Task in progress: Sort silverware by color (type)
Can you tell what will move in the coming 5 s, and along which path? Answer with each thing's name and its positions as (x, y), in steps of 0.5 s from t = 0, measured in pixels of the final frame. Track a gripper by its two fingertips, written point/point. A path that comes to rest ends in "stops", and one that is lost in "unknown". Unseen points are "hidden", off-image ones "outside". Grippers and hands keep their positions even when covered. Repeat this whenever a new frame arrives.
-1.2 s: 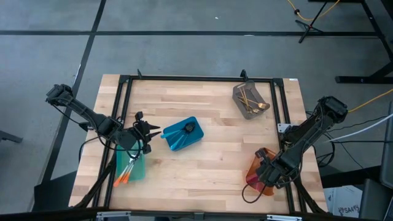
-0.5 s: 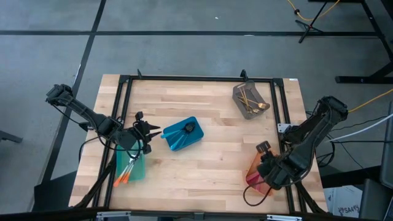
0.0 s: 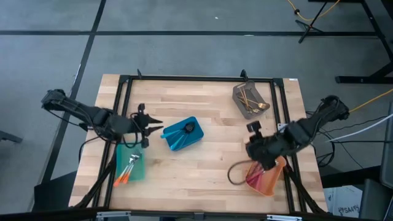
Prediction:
robot's left gripper: (164, 123)/(164, 127) (147, 108)/(147, 112) (143, 108)/(143, 112) (146, 112)/(146, 115) (152, 116)/(152, 120) (154, 113)/(154, 117) stops
robot's right gripper: (248, 150)/(247, 146) (253, 123)/(252, 119) (255, 116)/(254, 112) (251, 118)/(250, 114) (249, 124)/(248, 120) (247, 125)/(246, 121) (242, 131)/(242, 127) (247, 128)/(247, 124) stops

